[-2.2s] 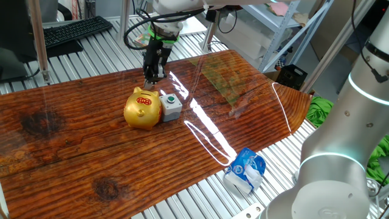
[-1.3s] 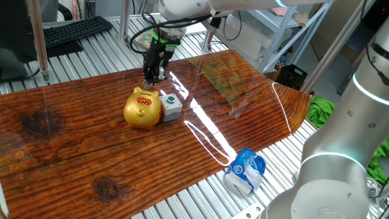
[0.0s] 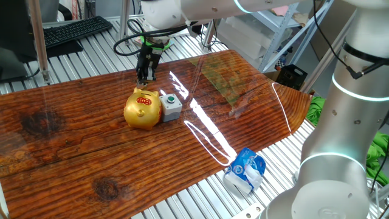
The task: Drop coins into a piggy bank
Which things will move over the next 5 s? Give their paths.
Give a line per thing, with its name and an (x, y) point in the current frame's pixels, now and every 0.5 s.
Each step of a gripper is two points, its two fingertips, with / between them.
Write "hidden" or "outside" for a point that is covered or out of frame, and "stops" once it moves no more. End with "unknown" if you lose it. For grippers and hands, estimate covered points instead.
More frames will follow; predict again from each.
gripper: (139, 87)/(139, 87) (140, 87)/(140, 87) (140, 87)/(140, 88) (141, 89)/(141, 89) (141, 89)/(141, 89) (141, 89)/(141, 89) (141, 89)/(141, 89) (141, 90)/(141, 90) (141, 91)/(141, 91) (141, 91)/(141, 92) (141, 87)/(141, 95)

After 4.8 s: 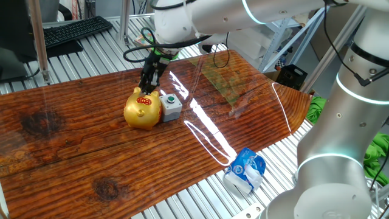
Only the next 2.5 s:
small silver coin: (144, 92) (146, 90) (147, 85) (151, 83) (159, 82) (167, 83)
gripper: (141, 88)/(141, 94) (142, 85)/(144, 94) (146, 87)/(147, 88) (152, 86)/(152, 86) (161, 85)/(161, 85) (167, 85)/(167, 85)

